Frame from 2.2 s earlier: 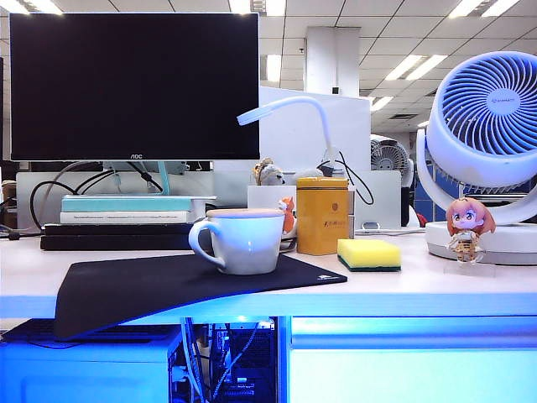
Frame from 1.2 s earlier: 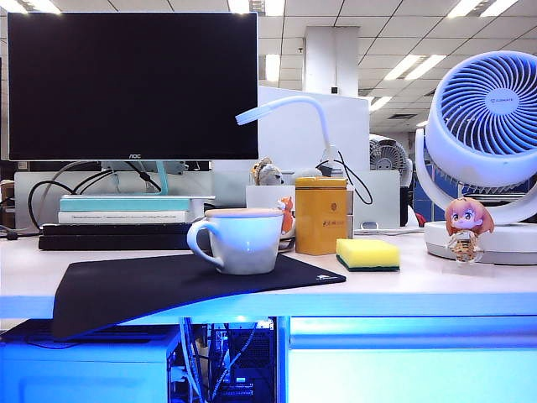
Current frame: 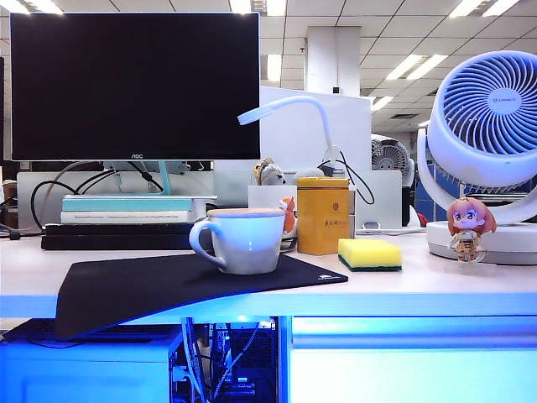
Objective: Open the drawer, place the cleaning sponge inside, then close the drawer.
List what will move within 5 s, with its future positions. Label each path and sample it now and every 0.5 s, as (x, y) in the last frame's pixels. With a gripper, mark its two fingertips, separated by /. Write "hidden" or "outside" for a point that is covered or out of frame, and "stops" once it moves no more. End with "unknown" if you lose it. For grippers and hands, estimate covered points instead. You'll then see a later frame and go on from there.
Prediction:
robot's right gripper: outside (496, 112)/(498, 114) outside outside outside outside outside outside outside outside outside

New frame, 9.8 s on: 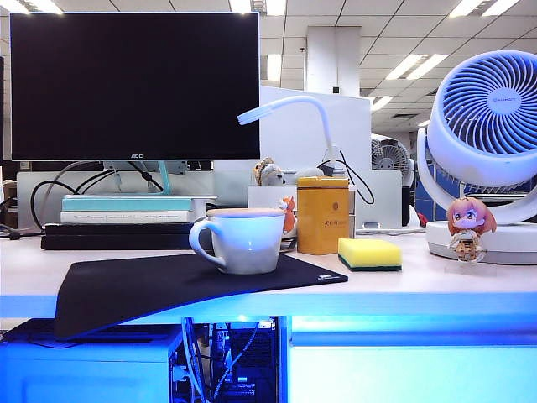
white drawer: (415, 359) (415, 359) (415, 359) (415, 359) (415, 359) (415, 360) (415, 363) (417, 367) (419, 373) stops

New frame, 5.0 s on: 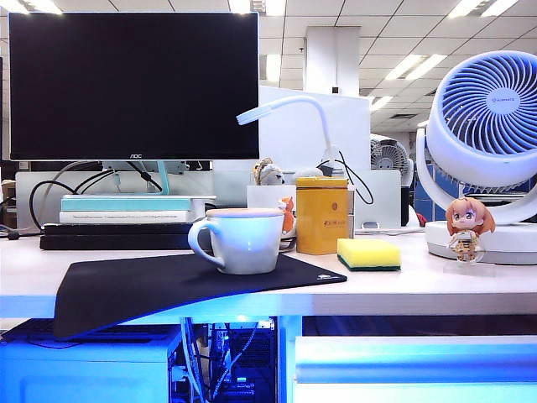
robot's right gripper: outside outside outside outside outside outside/(467, 2) outside/(478, 11) (448, 123)/(517, 144) (462, 201)/(535, 220) (476, 259)/outside (478, 307)/outside

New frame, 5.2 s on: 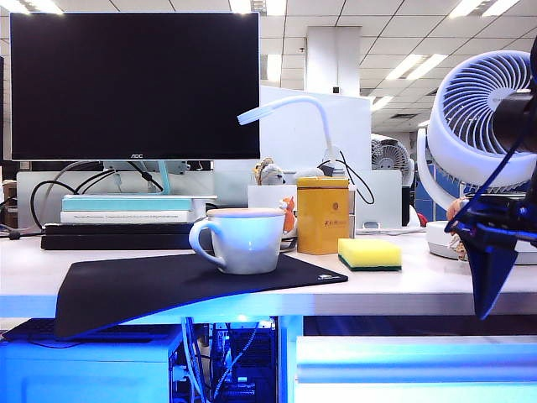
white drawer: (420, 373) (420, 373) (421, 374) (424, 378) (426, 381) (430, 386) (433, 391) (436, 396) stops
robot's right gripper: (481, 316)/outside (481, 322)/outside (484, 338)/outside (502, 354)/outside (516, 366)/outside (535, 382)/outside outside (518, 353)/outside (423, 197)/(491, 225) (381, 145)/(432, 187) (370, 132)/(419, 169)

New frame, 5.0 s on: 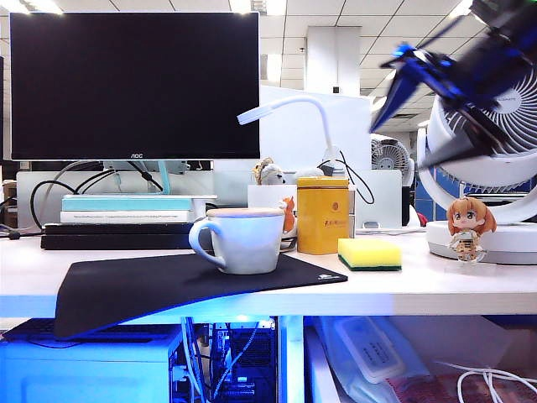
yellow and green sponge: (370, 254) (370, 254) (370, 254) (370, 254) (370, 254) (370, 254) (370, 254) (372, 251) (384, 213) (439, 154) (459, 207)
robot's right gripper: (369, 130)/(417, 167) (348, 148)/(402, 166) (342, 185)/(394, 201) (363, 219)/(415, 237) (354, 219)/(405, 237) (348, 221)/(399, 237) (348, 241)/(401, 256) (370, 251)/(384, 255) (383, 210)/(386, 211) (446, 156)/(450, 156) (464, 225)/(468, 226)

